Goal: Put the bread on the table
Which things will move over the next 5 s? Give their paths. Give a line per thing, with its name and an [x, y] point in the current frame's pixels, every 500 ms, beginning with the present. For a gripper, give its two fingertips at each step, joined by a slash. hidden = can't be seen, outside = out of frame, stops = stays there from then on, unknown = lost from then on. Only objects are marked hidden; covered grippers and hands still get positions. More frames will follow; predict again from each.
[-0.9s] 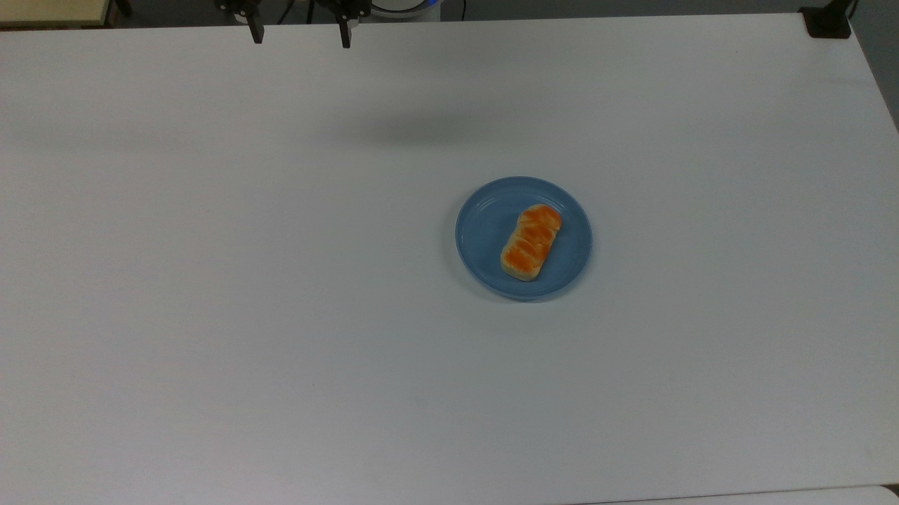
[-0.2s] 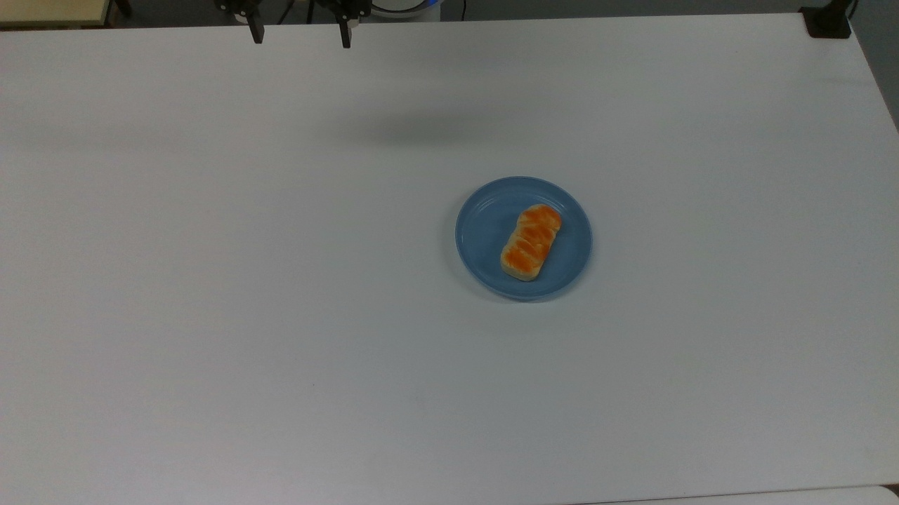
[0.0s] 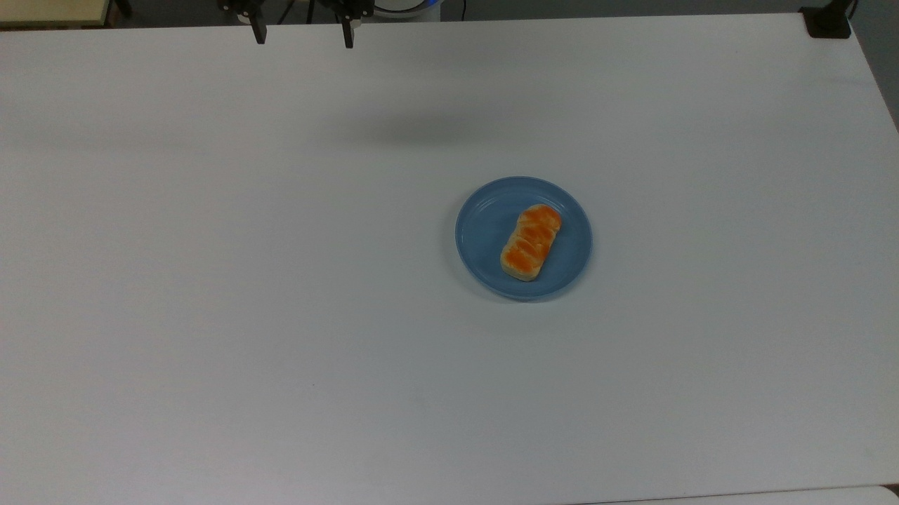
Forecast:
golden bread roll: [531, 243] [531, 243] [531, 243] [531, 243] [530, 244] [490, 225] [357, 197] [319, 244] [320, 261] stops
gripper: [268, 40]/[347, 44] [329, 78]/[403, 76] [445, 171]/[509, 180] [493, 217]/[553, 230] [508, 233]/[560, 246] [503, 226]/[530, 230] [334, 192]/[363, 188] [303, 236]/[331, 232] [303, 262]/[340, 257] [267, 234]/[332, 234] [241, 73]/[315, 81]

